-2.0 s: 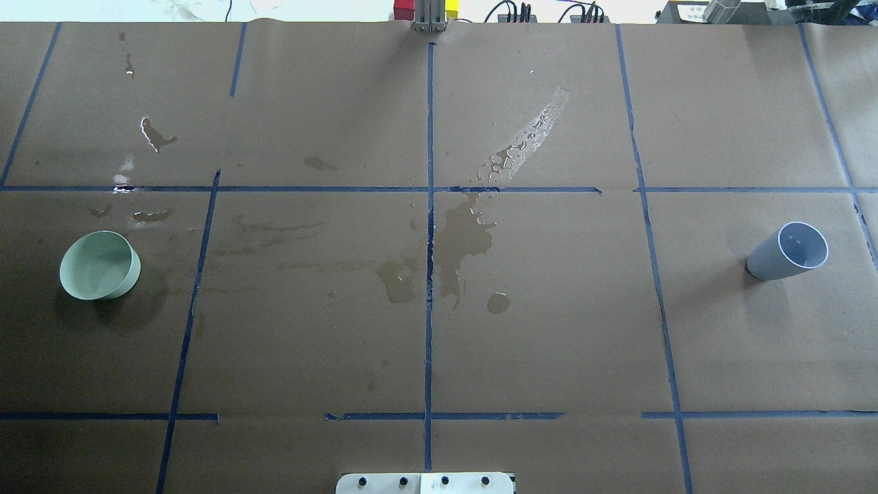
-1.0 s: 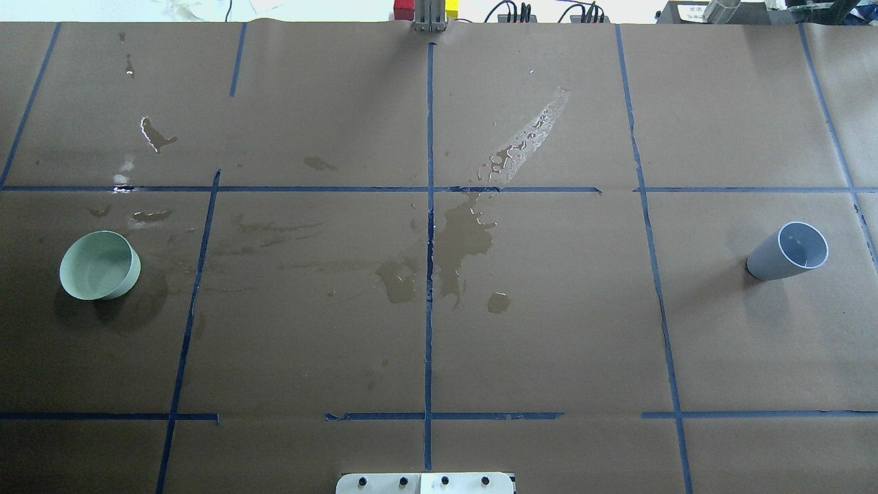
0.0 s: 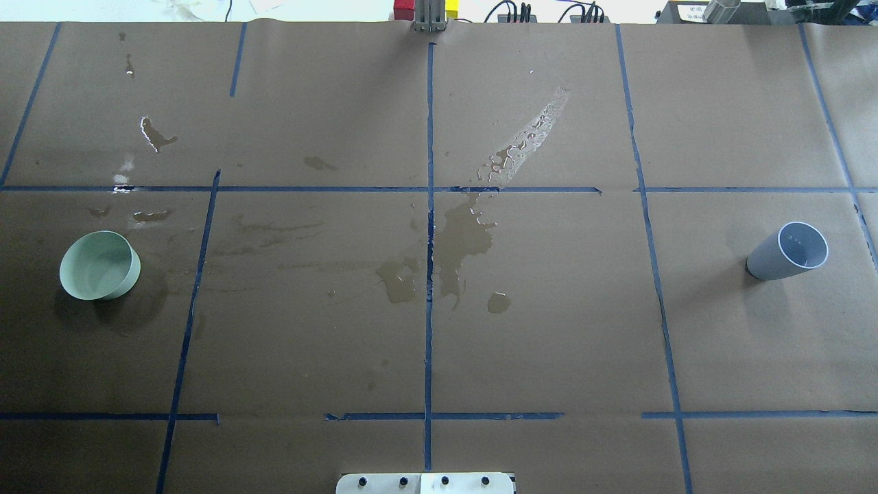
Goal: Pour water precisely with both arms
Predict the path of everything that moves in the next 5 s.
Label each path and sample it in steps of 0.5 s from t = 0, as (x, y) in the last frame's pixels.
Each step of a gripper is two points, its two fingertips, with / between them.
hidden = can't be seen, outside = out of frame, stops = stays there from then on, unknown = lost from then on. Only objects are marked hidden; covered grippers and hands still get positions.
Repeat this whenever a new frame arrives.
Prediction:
mint green bowl: (100, 266) (100, 266) (100, 266) (100, 266) (140, 249) (231, 217) (357, 229) (420, 250) (436, 262) stops
robot's left gripper: outside outside (16, 269)/(67, 264) (45, 270)/(88, 264) (94, 259)/(94, 259) (186, 217)/(187, 217) (315, 237)/(317, 237) (388, 263)/(389, 263) (398, 271)/(405, 269) (370, 265)/(413, 253) (269, 254)/(326, 250)

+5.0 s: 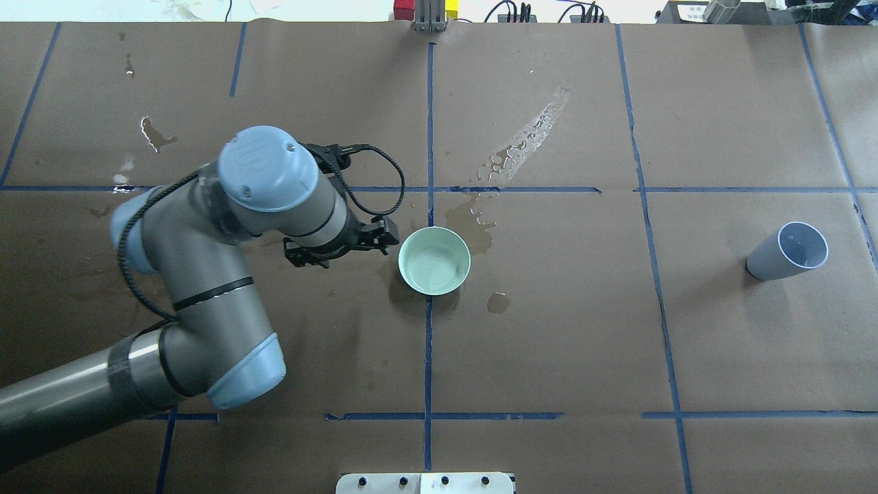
robot's left gripper: (269, 254)/(326, 250) (222, 251)/(281, 251) stops
robot's right gripper: outside outside (852, 242)/outside (808, 272)/(864, 266) (801, 290)/(855, 284) (788, 294)/(841, 290) (776, 299)/(828, 295) (777, 292)/(828, 288) (772, 289)/(824, 285) (758, 286)/(808, 282) (764, 273)/(816, 270)

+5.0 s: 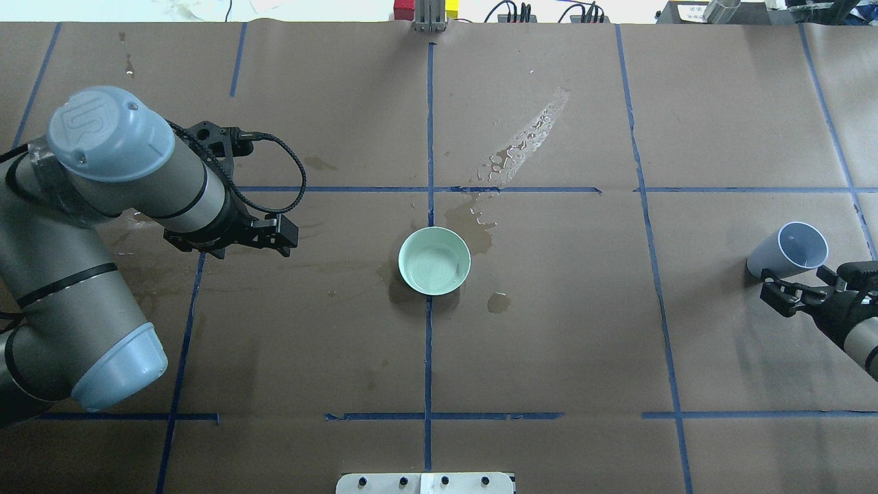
tall blue cup: (787, 251) (787, 251) (788, 251) (790, 248) (789, 242) (772, 231) (723, 215) (650, 205) (580, 215) (509, 225) (504, 227)
robot's right gripper: (764, 273)/(816, 270) (758, 263)/(810, 260) (756, 257)/(807, 255) (758, 251)/(804, 249) (762, 244)/(805, 243) (745, 233)/(787, 232) (692, 217)/(736, 215) (609, 206)/(656, 202) (515, 221)/(563, 213) (495, 235)/(542, 222) (491, 240)/(533, 224)

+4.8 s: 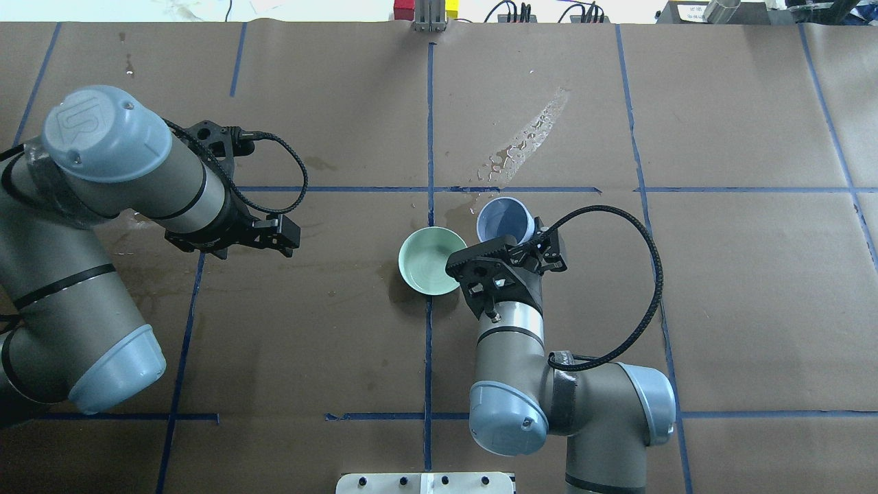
tall blue cup: (506, 226) (501, 229) (502, 228) (503, 228) (506, 228) (505, 228) (505, 226) (503, 226) (500, 226) (494, 225) (488, 223)
robot's right gripper: (493, 239)/(537, 223) (490, 240)/(531, 223) (494, 240)/(531, 219) (493, 239)/(527, 215) (497, 240)/(525, 213) (500, 241)/(523, 211) (499, 240)/(518, 208) stops

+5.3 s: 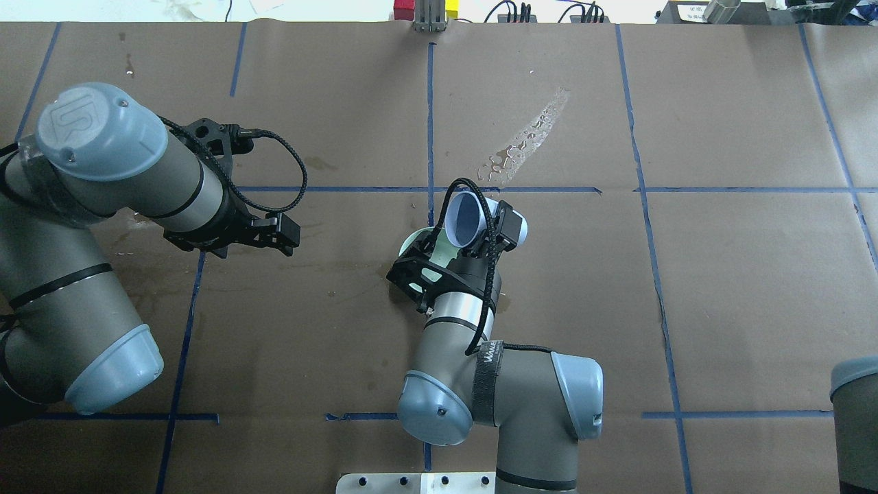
tall blue cup: (484, 222) (470, 220) (464, 216) (472, 211) (567, 216) (643, 218) (696, 222) (725, 228) (768, 237) (774, 238) (777, 239)
robot's right gripper: (476, 234)/(506, 207) (454, 228)/(495, 210) (435, 224)/(482, 211) (473, 223)/(523, 213) (542, 225)/(593, 215) (610, 226)/(660, 218) (663, 228)/(711, 224) (711, 237)/(756, 233) (745, 240)/(789, 235) stops

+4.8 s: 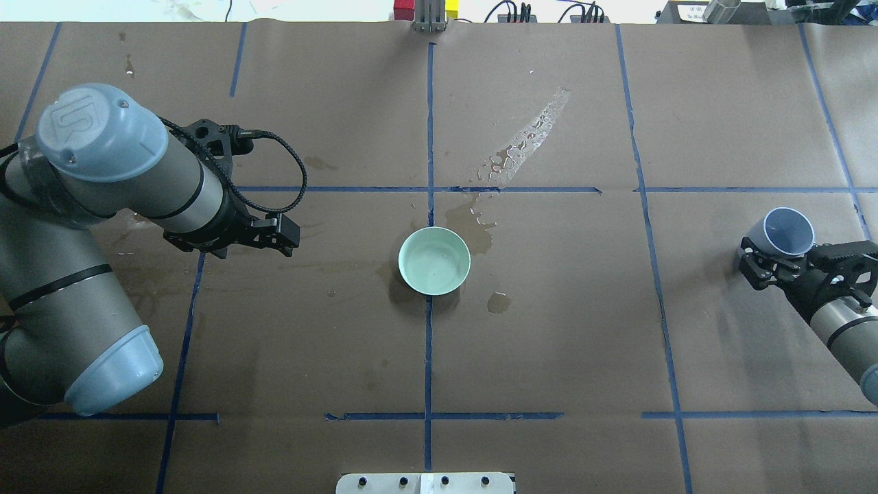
robot's right gripper: (746, 241)/(789, 235) (743, 241)/(788, 235) (741, 243)/(793, 236) (745, 240)/(797, 234) (764, 241)/(817, 236) (762, 247)/(814, 242) (754, 255)/(805, 250) (753, 271)/(802, 265) (787, 281)/(837, 274) (823, 289)/(874, 281) (846, 297)/outside

